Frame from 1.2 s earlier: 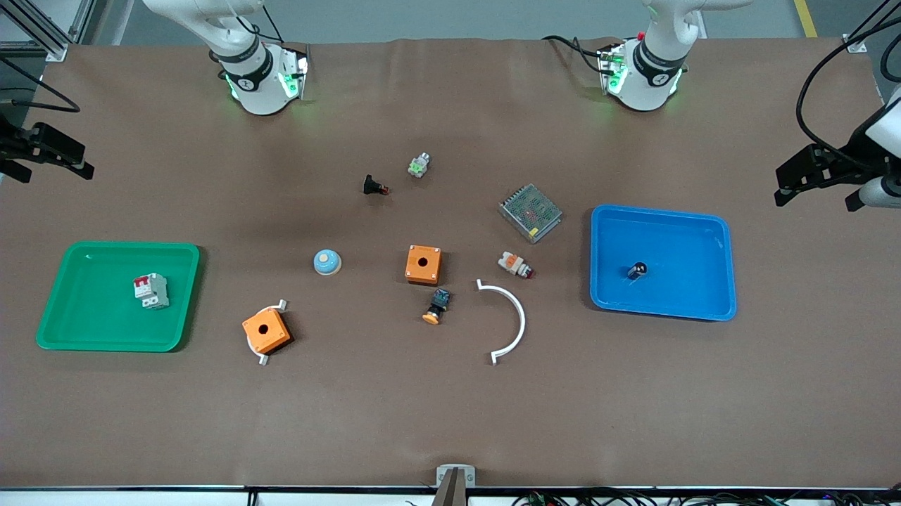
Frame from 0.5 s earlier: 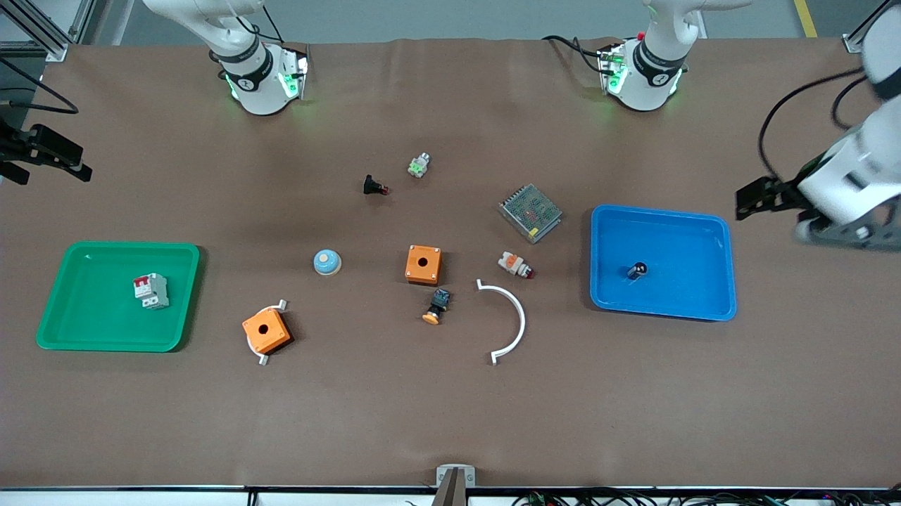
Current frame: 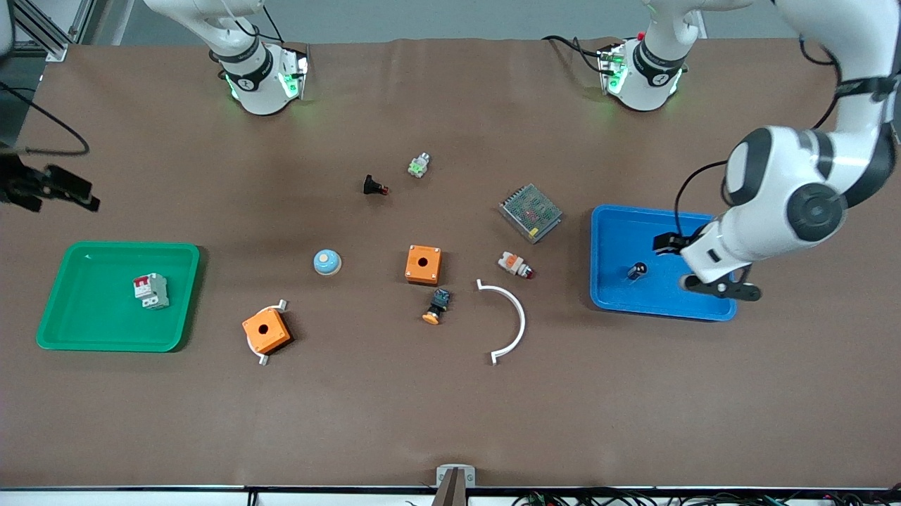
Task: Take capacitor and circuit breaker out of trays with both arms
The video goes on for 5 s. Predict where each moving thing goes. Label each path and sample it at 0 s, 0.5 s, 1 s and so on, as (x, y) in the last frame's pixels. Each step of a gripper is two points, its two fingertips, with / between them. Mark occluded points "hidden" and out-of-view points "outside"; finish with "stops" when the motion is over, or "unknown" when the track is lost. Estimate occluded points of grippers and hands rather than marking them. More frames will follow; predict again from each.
small black capacitor: (638, 270) (638, 270) hidden hidden hidden hidden hidden hidden hidden (473, 319) (473, 319)
white and red circuit breaker: (151, 291) (151, 291) (151, 291) (151, 291) (151, 291) (151, 291) (152, 292) (216, 285) (283, 281) (339, 285) (350, 285)
robot's left gripper: (659, 252)/(702, 259) (627, 265)/(664, 272) (621, 266)/(650, 272) (627, 267)/(643, 271) (630, 286)/(644, 289) (562, 301)/(578, 302) (494, 312)/(509, 311) (469, 309)/(482, 309) (462, 315)/(485, 314) (480, 331)/(517, 327) (604, 319)/(651, 311)
robot's right gripper: (42, 206)/(96, 206) (78, 263)/(123, 263) (104, 284)/(145, 282) (118, 294)/(157, 289) (126, 295)/(162, 288) (133, 295)/(157, 289) (140, 295)/(156, 290) (157, 287)/(176, 284) (277, 275)/(295, 275) (336, 282)/(353, 283) (351, 283)/(368, 285)

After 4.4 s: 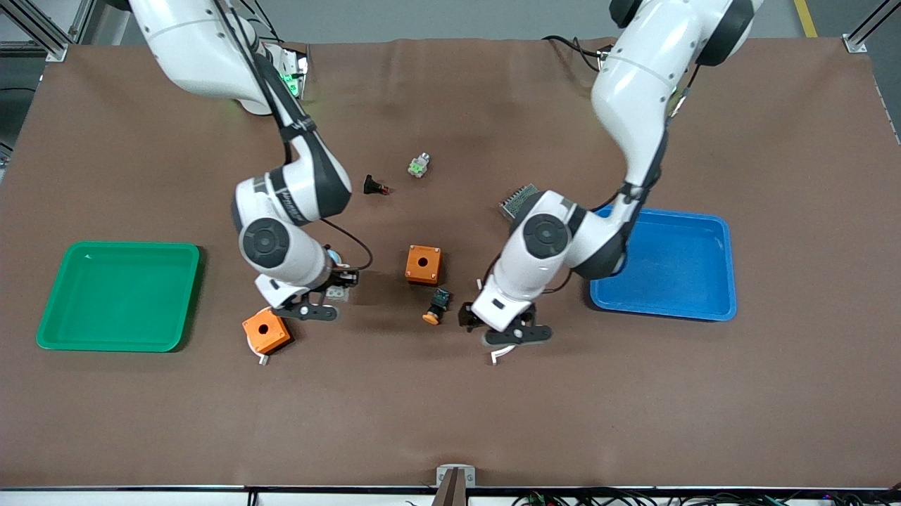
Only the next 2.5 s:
white and red circuit breaker: (338, 285) (348, 285) (358, 284) stops
robot's left gripper: (469, 328)/(504, 325) (588, 325)/(633, 316) (701, 274)/(753, 274) (726, 210)/(782, 212) (739, 211)/(798, 214) (741, 218)/(801, 220)
robot's right gripper: (328, 281)/(345, 282) (353, 283)/(368, 285) (329, 280)/(367, 285) (274, 268)/(318, 277) (168, 242)/(219, 246) (75, 207)/(129, 207)

